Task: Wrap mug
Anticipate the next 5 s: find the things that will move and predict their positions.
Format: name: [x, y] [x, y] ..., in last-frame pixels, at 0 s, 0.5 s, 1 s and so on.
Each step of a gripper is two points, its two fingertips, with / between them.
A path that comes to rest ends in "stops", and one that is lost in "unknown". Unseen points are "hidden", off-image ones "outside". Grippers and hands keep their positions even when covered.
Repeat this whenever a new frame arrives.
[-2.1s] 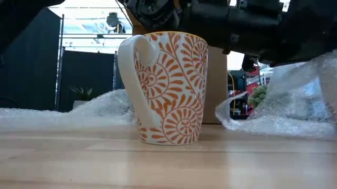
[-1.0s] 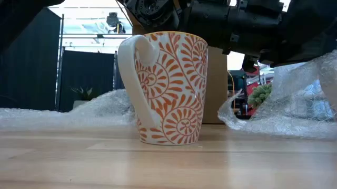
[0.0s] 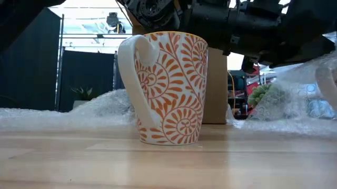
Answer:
orange patterned mug: [166, 87] [166, 87] [166, 87] [166, 87] [166, 87] [166, 87] [166, 87] [166, 87] [168, 86] [173, 84] [177, 81]
bubble wrap sheet: [298, 101] [299, 97] [300, 96] [300, 100] [304, 104] [305, 104] [306, 104] [308, 105] stops
left gripper: [335, 49]/[334, 43] [306, 49]/[304, 44] outside outside outside outside outside outside outside outside outside

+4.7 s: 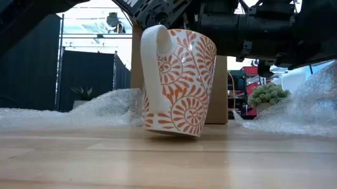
orange patterned mug: [177, 81] [177, 81] [178, 81] [179, 81] [179, 81] [179, 81] [179, 81] [174, 84] [170, 86] [171, 85] [176, 82]

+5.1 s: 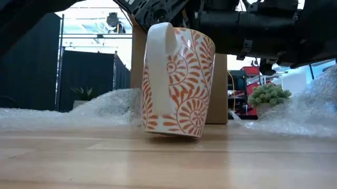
orange patterned mug: [177, 81] [177, 81] [177, 81] [175, 83] [172, 85] stops

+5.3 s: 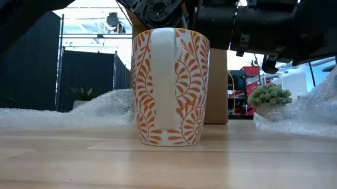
bubble wrap sheet: [310, 110] [310, 110] [309, 110] [309, 110] [310, 110] [310, 110] [305, 111] stops

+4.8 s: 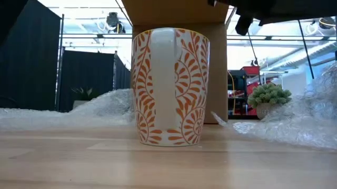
bubble wrap sheet: [303, 112] [303, 111] [303, 111] [303, 110] [299, 105] [296, 93] [297, 79] [297, 74] [296, 74] [297, 76] [298, 77]

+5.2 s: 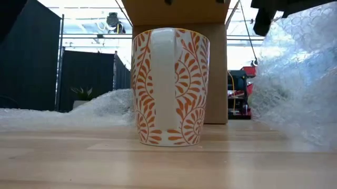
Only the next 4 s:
bubble wrap sheet: [299, 78] [299, 76] [301, 76] [304, 79] [308, 83] [317, 85] [322, 93] hidden hidden

